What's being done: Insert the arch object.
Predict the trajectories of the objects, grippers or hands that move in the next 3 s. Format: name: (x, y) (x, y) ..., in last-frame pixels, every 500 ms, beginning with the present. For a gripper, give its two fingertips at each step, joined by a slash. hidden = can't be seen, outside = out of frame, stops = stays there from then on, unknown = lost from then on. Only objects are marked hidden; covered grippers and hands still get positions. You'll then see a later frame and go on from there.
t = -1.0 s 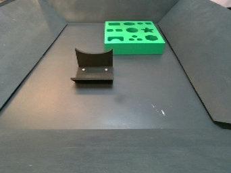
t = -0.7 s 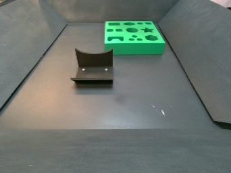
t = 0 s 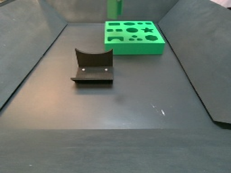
green arch piece: (115, 4) (116, 12) (117, 15) (116, 18) (117, 22) (117, 26) (116, 33)
robot gripper: (119, 2)/(107, 0) (117, 14)/(107, 12) (115, 17)/(109, 13) (112, 18)/(109, 15) (111, 21)/(110, 17) (111, 25)/(110, 22) (111, 33)/(111, 29)

